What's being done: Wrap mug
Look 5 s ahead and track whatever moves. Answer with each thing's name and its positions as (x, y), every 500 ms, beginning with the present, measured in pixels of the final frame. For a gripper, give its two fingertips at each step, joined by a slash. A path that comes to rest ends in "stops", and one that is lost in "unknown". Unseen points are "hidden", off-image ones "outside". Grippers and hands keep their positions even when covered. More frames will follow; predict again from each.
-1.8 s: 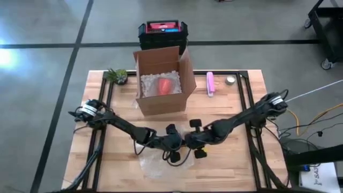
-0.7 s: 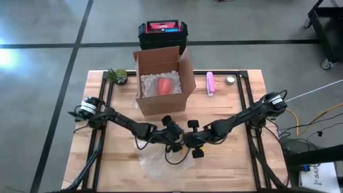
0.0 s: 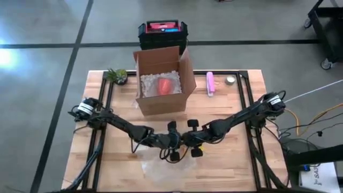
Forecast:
left gripper: (185, 139)/(185, 142) (186, 140)/(186, 142) (187, 140)/(187, 142) (187, 140)/(187, 142) (184, 137)/(184, 142) (176, 125)/(179, 139) (181, 128)/(183, 137) (183, 132)/(184, 137) stops
right gripper: (181, 140)/(181, 144) (183, 137)/(185, 147) (187, 146)/(189, 154) (184, 146)/(185, 149) (180, 142)/(181, 145) (179, 142)/(179, 144) (178, 142)/(179, 145) (178, 141)/(178, 143) (176, 138)/(177, 141) (178, 135)/(179, 139) (179, 131)/(179, 138)

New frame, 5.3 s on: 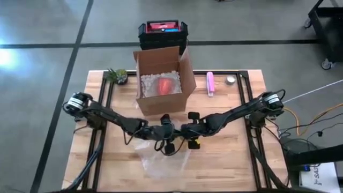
left gripper: (181, 131)/(182, 135) (180, 132)/(180, 136) (179, 133)/(180, 137) (179, 133)/(179, 137) (178, 133)/(179, 137) (178, 133)/(179, 137) (178, 134)/(178, 137) (178, 136)/(178, 139) (169, 134)/(170, 137) (155, 130)/(157, 133) (145, 131)/(148, 140)
right gripper: (180, 131)/(181, 138) (179, 133)/(180, 139) (177, 133)/(178, 139) (175, 134)/(176, 140) (177, 136)/(178, 142) (176, 137)/(177, 142) (188, 132)/(189, 139) (195, 130)/(196, 138) (192, 133)/(193, 139) (190, 137)/(190, 142) (189, 140)/(189, 143)

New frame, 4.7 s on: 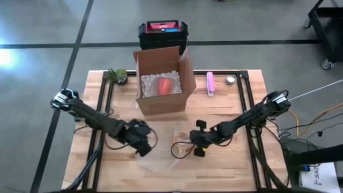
clear bubble wrap sheet: (165, 146) (164, 146) (165, 146) (170, 146) (171, 147) (167, 147) (165, 147) (165, 147) (166, 147) (172, 146) (178, 146)
left gripper: (150, 129)/(151, 132) (141, 132)/(146, 145) (146, 134)/(148, 143) (168, 136)/(169, 140) (176, 133)/(177, 137) (154, 134)/(158, 144) (142, 138)/(146, 150) (138, 139)/(143, 150) (147, 143)/(148, 145) (168, 144)/(168, 146) (182, 139)/(182, 141)

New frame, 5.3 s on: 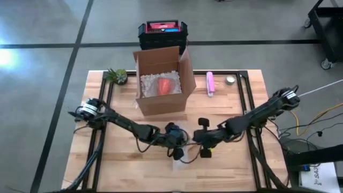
left gripper: (186, 140)/(186, 143) (185, 140)/(185, 142) (182, 135)/(183, 140) (171, 134)/(173, 146) (181, 138)/(182, 145) (181, 138)/(182, 143) (178, 138)/(179, 143) (171, 134)/(173, 144) (173, 132)/(172, 144) (174, 134)/(173, 138) (173, 135)/(173, 137)
right gripper: (192, 138)/(193, 143) (181, 137)/(181, 141) (180, 137)/(180, 141) (181, 137)/(181, 141) (180, 138)/(180, 142) (179, 140)/(180, 145) (178, 141)/(179, 146) (176, 142)/(177, 145) (176, 142)/(176, 145) (174, 140)/(175, 145) (169, 138)/(171, 144)

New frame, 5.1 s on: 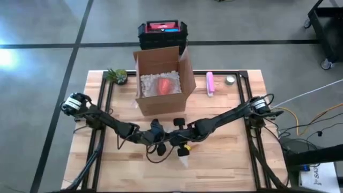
left gripper: (173, 135)/(173, 137) (173, 135)/(173, 137) (173, 135)/(173, 137) (170, 134)/(170, 138) (165, 132)/(164, 140) (169, 133)/(168, 139) (172, 134)/(172, 137) (172, 134)/(172, 137) (172, 134)/(172, 137) (173, 134)/(173, 137) (177, 139)/(177, 142)

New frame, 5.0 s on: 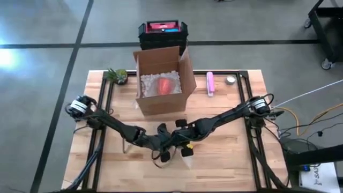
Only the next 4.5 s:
right gripper: (171, 139)/(172, 143) (181, 141)/(183, 149) (175, 144)/(177, 149) (177, 142)/(179, 146) (176, 141)/(177, 145) (174, 141)/(176, 144) (173, 140)/(174, 143) (172, 140)/(173, 143) (174, 132)/(176, 139) (174, 134)/(176, 141)

